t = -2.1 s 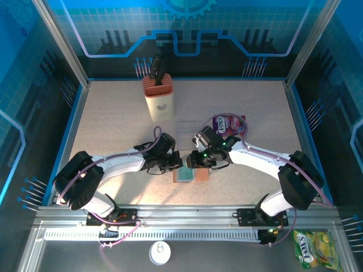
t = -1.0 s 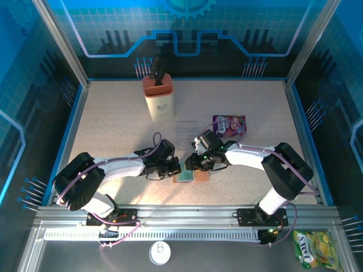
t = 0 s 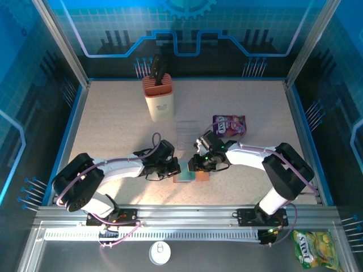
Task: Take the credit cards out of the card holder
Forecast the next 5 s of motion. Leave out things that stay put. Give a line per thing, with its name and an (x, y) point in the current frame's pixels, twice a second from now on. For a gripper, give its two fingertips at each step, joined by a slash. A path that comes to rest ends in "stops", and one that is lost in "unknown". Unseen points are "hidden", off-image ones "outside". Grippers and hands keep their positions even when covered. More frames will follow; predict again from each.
teal credit card: (187, 171) (188, 171) (188, 171) (188, 171) (188, 171) (189, 170) (193, 169) (197, 161) (195, 148) (193, 144) (192, 139)
robot's left gripper: (179, 172)/(179, 172) (180, 169)/(180, 169) (181, 169)/(182, 169) (183, 172)/(183, 172) (181, 173)/(181, 173) (181, 172)/(181, 172) (181, 172)/(181, 172) (178, 166)/(179, 166) (166, 163)/(168, 162) (160, 170)/(163, 169) (163, 161)/(166, 160)
robot's right gripper: (190, 169)/(195, 170) (191, 167)/(197, 167) (192, 167)/(197, 168) (192, 170)/(197, 171) (192, 171)/(195, 172) (193, 170)/(194, 170) (198, 169)/(199, 169) (201, 161)/(201, 161) (199, 148)/(199, 148) (191, 133)/(191, 133) (196, 134)/(196, 134)

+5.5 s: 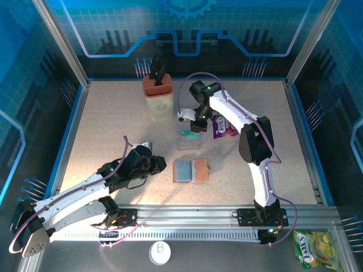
teal credit card: (190, 134) (192, 144) (192, 148) stops
robot's left gripper: (160, 164)/(164, 163) (159, 167)/(163, 165) (159, 167)/(163, 165) (163, 168)/(167, 167) (171, 167)/(174, 165) (175, 168)/(175, 168) (175, 172)/(175, 172) (173, 175)/(173, 175) stops
robot's right gripper: (193, 132)/(193, 132) (193, 139)/(193, 139) (194, 146)/(194, 146) (193, 140)/(194, 134) (192, 150)/(197, 146) (192, 163)/(197, 162) (191, 167)/(197, 167) (183, 164)/(189, 165) (179, 169)/(186, 169) (182, 171)/(189, 172) (184, 172)/(191, 172)

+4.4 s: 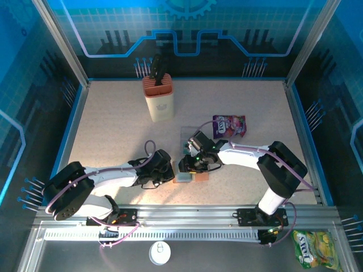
robot's right gripper: (181, 171)/(188, 171) (184, 172)/(191, 172) (186, 173)/(193, 173) (185, 171)/(191, 172) (184, 171)/(190, 172) (190, 172)/(196, 173) (193, 173)/(197, 174) (194, 173)/(199, 173) (187, 169)/(191, 170) (190, 172)/(193, 173) (192, 172)/(196, 172)

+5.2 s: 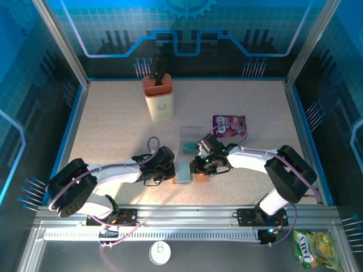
robot's left gripper: (172, 174)/(172, 174) (173, 174)/(173, 174) (173, 174)/(173, 174) (173, 173)/(173, 173) (179, 170)/(183, 168) (183, 172)/(185, 171) (188, 169)/(190, 168) (198, 168)/(203, 166) (201, 166)/(206, 164) (185, 163)/(189, 162) (179, 168)/(179, 168)
robot's right gripper: (191, 172)/(195, 172) (185, 170)/(188, 170) (188, 171)/(192, 172) (190, 172)/(194, 173) (191, 173)/(194, 173) (191, 173)/(195, 174) (195, 169)/(199, 170) (208, 161)/(213, 162) (210, 163)/(215, 163) (195, 162)/(199, 162) (189, 165)/(193, 166)

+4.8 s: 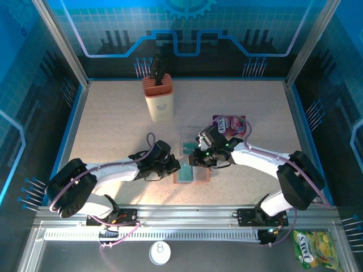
robot's right gripper: (190, 163)/(194, 164) (188, 168)/(192, 168) (188, 170)/(192, 171) (189, 171)/(191, 172) (187, 171)/(191, 172) (190, 171)/(195, 171) (191, 169)/(196, 169) (193, 170)/(198, 170) (192, 170)/(196, 171) stops

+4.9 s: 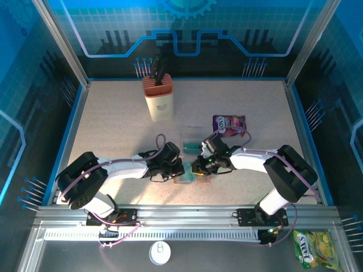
teal credit card: (189, 172) (193, 170) (197, 164) (198, 155) (196, 149) (194, 143) (193, 146) (192, 148) stops
robot's left gripper: (183, 173)/(183, 173) (183, 173)/(183, 173) (182, 171)/(182, 171) (171, 162)/(177, 160) (154, 152)/(168, 152) (149, 154)/(165, 154) (148, 155)/(163, 154) (151, 159)/(165, 158) (163, 162)/(173, 160) (170, 168)/(175, 166) (174, 173)/(174, 173)
robot's right gripper: (192, 171)/(194, 172) (196, 170)/(197, 170) (201, 165)/(201, 165) (203, 152)/(203, 152) (203, 148)/(203, 148) (197, 140)/(197, 140) (195, 142)/(195, 141) (195, 144)/(196, 141) (190, 155)/(193, 151) (189, 161)/(193, 158) (188, 163)/(193, 163)

